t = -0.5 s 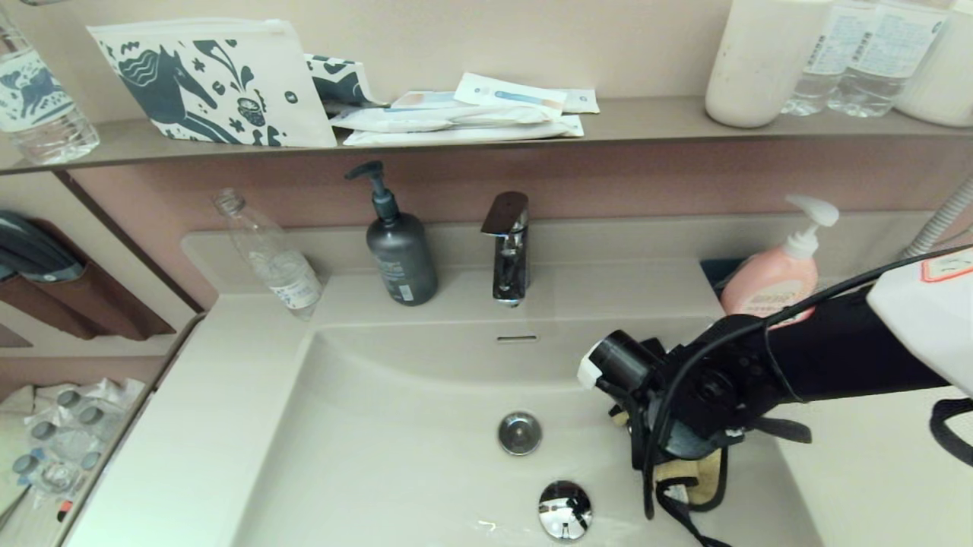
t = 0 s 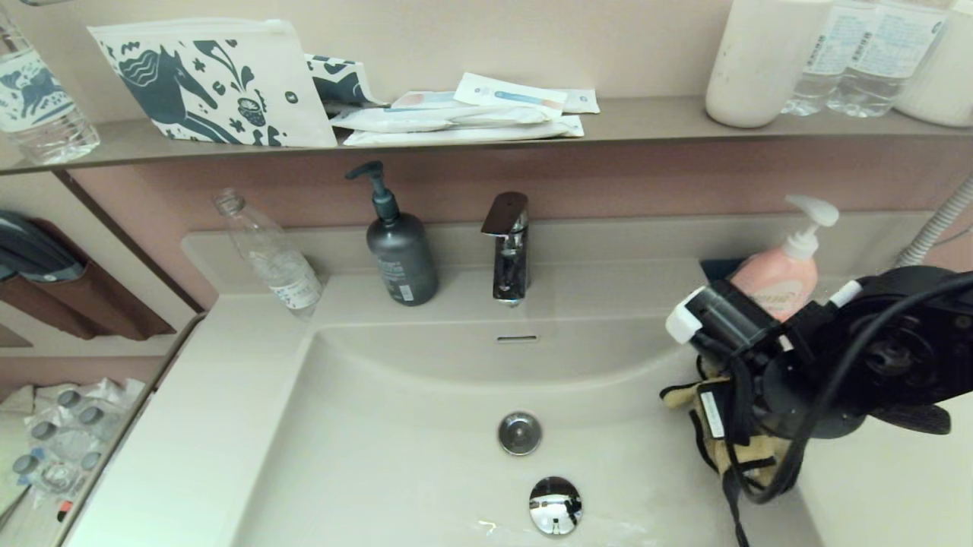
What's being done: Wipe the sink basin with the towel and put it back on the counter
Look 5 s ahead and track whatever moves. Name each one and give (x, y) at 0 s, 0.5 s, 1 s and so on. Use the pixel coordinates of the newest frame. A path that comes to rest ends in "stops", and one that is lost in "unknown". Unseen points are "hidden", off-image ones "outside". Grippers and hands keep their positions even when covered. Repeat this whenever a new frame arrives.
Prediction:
yellow towel with black trim: (733, 436) (795, 429) (858, 423) (917, 416) (918, 409) (931, 395) (930, 394) (903, 366) (906, 378) (882, 380) (866, 383)
robot's right gripper: (740, 403) (825, 379) (898, 367) (941, 364) (945, 355) (961, 342) (968, 342) (945, 322) (923, 329) (898, 334) (913, 343)

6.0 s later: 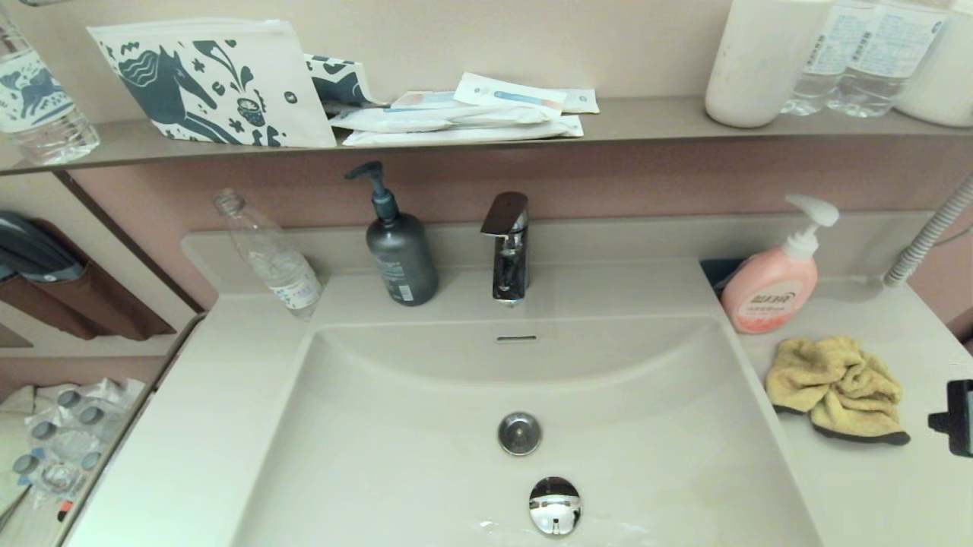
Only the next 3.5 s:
robot's right gripper: (935, 424) (738, 337) outside stops

